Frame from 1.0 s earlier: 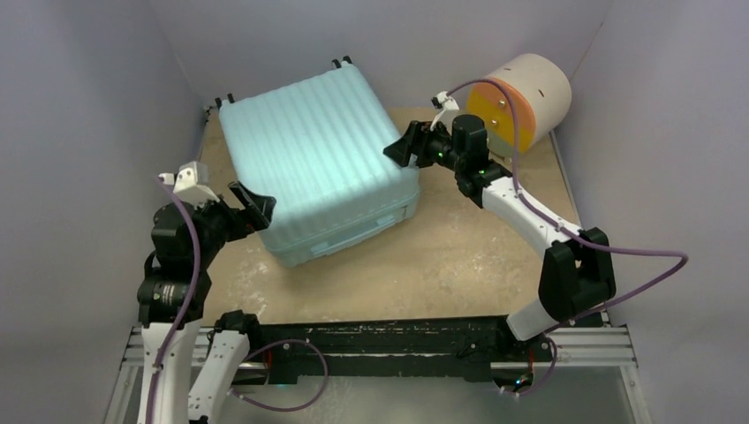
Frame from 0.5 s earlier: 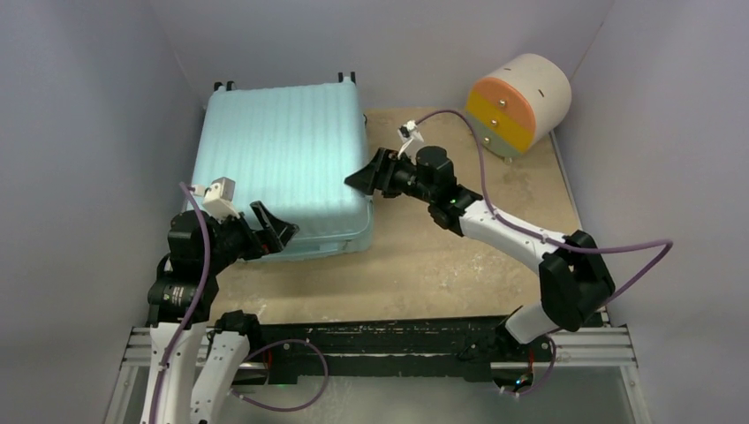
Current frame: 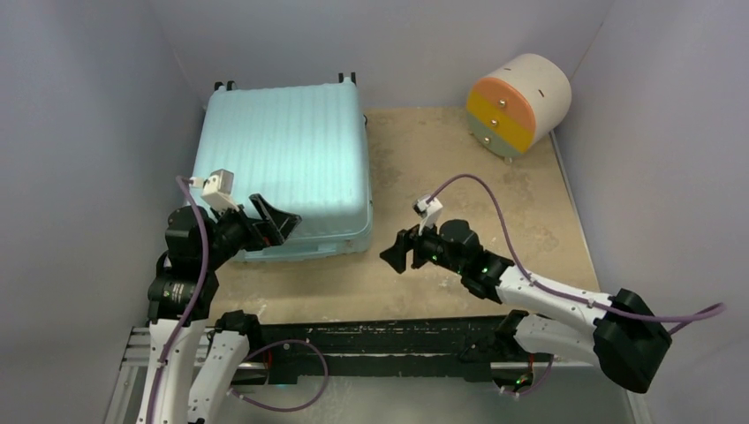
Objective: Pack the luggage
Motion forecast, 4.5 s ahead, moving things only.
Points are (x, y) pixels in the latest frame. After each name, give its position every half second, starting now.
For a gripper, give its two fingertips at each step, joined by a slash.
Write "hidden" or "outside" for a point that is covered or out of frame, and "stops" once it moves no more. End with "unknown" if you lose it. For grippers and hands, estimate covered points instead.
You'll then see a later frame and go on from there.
robot's left gripper: (271, 221)/(299, 216) (250, 211)/(280, 199) (230, 217)/(261, 198) (223, 235)/(251, 209) (244, 249)/(270, 224) (246, 255)/(272, 229) (244, 255)/(271, 230) (247, 253)/(274, 231) (263, 247)/(291, 232) (251, 250)/(281, 231)
robot's right gripper: (380, 253)/(399, 241) (350, 257)/(370, 242) (338, 247)/(351, 241) (343, 244)/(348, 242) (355, 243)/(355, 243) (376, 241)/(376, 241) (390, 223)/(390, 223) (393, 217)/(393, 217) (394, 211)/(394, 211) (393, 195)/(393, 195)

